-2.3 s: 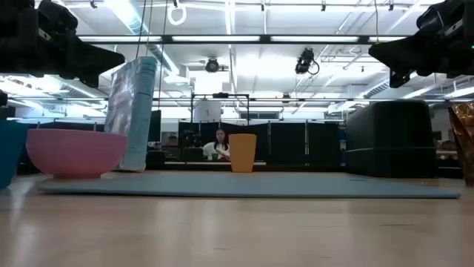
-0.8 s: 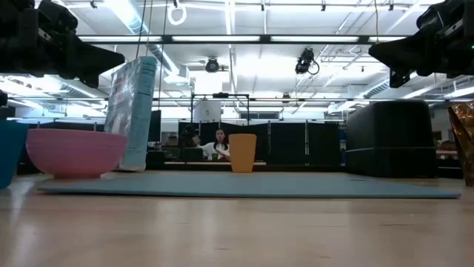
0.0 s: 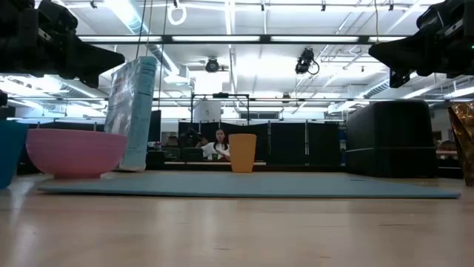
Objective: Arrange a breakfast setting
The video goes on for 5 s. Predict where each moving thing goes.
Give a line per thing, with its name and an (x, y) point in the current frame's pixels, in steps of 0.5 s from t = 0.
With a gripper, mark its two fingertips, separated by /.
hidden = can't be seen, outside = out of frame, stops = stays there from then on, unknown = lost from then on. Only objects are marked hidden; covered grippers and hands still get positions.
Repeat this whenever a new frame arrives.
pink bowl: (76, 153) (76, 153) (76, 153) (76, 153) (76, 153) (76, 153) (76, 153) (76, 152) (87, 150) (143, 143) (199, 137)
robot's left gripper: (124, 61)/(122, 59) (124, 61)/(122, 59) (124, 61)/(122, 59) (123, 45)/(122, 43) (138, 30)/(136, 27) (115, 79)/(116, 65) (92, 129)/(96, 127) (90, 151)/(95, 154) (91, 138)/(91, 138) (175, 65)/(174, 65) (217, 125)/(217, 125)
robot's right gripper: (368, 52)/(367, 54) (368, 52)/(367, 54) (368, 44)/(367, 46) (367, 23)/(365, 26) (332, 10)/(329, 18) outside/(323, 13) (328, 2)/(314, 23) (328, 2)/(312, 24) outside/(310, 20) outside/(296, 5) (324, 30)/(312, 42)

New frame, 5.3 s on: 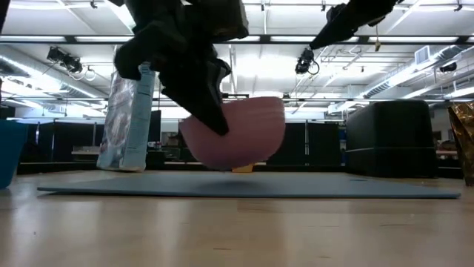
pink bowl: (233, 133) (235, 140) (238, 147) stops
pink plate: hidden hidden hidden hidden hidden hidden hidden hidden hidden (461, 105) (381, 85)
robot's left gripper: (227, 135)/(226, 135) (230, 140)/(229, 140) (231, 139)/(227, 141) (228, 106)/(222, 107) (206, 16)/(196, 9) (189, 58)/(181, 52) (165, 96)/(157, 92) (144, 105)/(130, 104) (143, 105)/(128, 106) (124, 118)/(107, 120) (116, 124)/(102, 127)
robot's right gripper: (322, 37)/(310, 48) (315, 36)/(304, 47) (316, 35)/(304, 47) (316, 38)/(306, 49) (342, 37)/(330, 54) outside/(377, 3) outside outside outside outside outside

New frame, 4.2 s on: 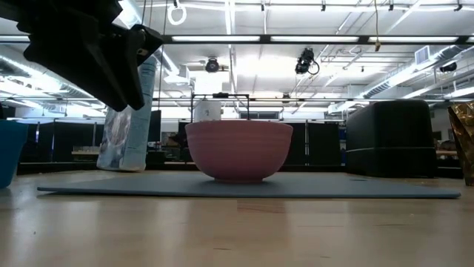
pink bowl: (239, 150) (239, 150) (239, 150) (239, 150) (245, 150) (254, 151) (261, 151) stops
pink plate: hidden (461, 105) (328, 72) (195, 38) (139, 76) (125, 116) (136, 138) (130, 169) stops
robot's left gripper: (141, 108)/(125, 109) (107, 123)/(90, 125) (109, 116)/(95, 118) outside outside outside outside outside outside (167, 42)/(164, 39) (180, 45)/(176, 42)
robot's right gripper: outside outside outside outside (157, 74)/(156, 74) (196, 128)/(194, 127) (205, 139)/(202, 138) (209, 138)/(197, 133) (274, 56)/(271, 57) (353, 73)/(367, 70) (369, 103)/(386, 100)

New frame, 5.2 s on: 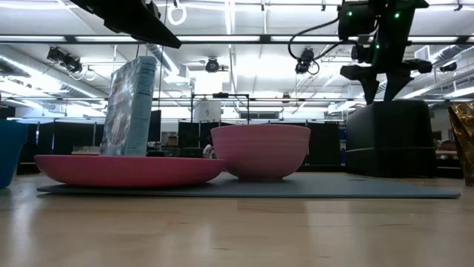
bagel half: hidden hidden hidden (358, 72) (348, 64) (315, 54) (247, 38) (199, 53) (171, 92) (143, 130) (136, 142)
black toaster: (390, 139) (389, 139) (387, 134) (389, 129) (396, 135) (399, 138) stops
robot's left gripper: (180, 45)/(176, 42) (180, 44)/(176, 41) (173, 40)/(168, 36) (179, 22)/(175, 18) (179, 24)/(175, 19) (168, 38)/(163, 34) (140, 52)/(134, 49) (143, 27)/(138, 21) stops
robot's right gripper: (369, 107)/(385, 105) (363, 112)/(375, 111) (371, 98)/(373, 98) (354, 52)/(356, 52) (345, 48)/(346, 48) (315, 37)/(316, 37) (254, 10)/(255, 11) (172, 24)/(173, 24) (143, 98)/(144, 96) (140, 119)/(145, 112) (135, 133)/(146, 125)

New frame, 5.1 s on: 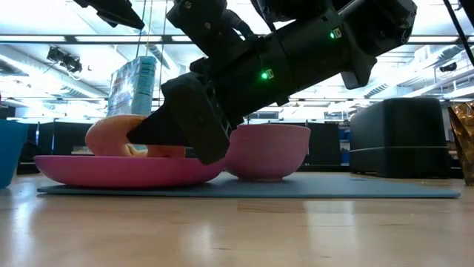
bagel half: (136, 142) (134, 146) (127, 157) stops
robot's left gripper: (143, 27)/(139, 21) (143, 27)/(139, 21) (156, 2)/outside outside outside outside outside stops
robot's right gripper: (134, 136)/(146, 127) (136, 146)/(152, 134) (140, 122)/(153, 113) (253, 20)/(250, 34) (392, 4)/(378, 28) outside/(473, 52) outside outside outside outside outside

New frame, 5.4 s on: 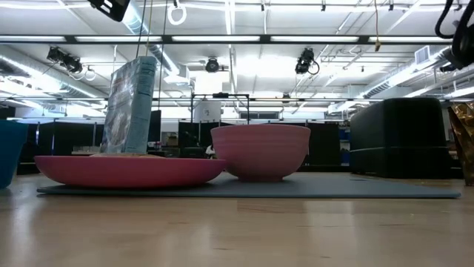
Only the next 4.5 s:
purple spoon: hidden hidden hidden hidden hidden (461, 65) (406, 47) (335, 44) (306, 49) (297, 55)
robot's left gripper: outside outside outside outside outside outside outside (270, 22)/(273, 29) (301, 38)/(307, 46) (306, 43)/(311, 50)
robot's right gripper: outside outside outside outside outside outside (466, 18)/(463, 33) (358, 41)/(363, 55) (326, 43)/(332, 57) (317, 50)/(324, 63)

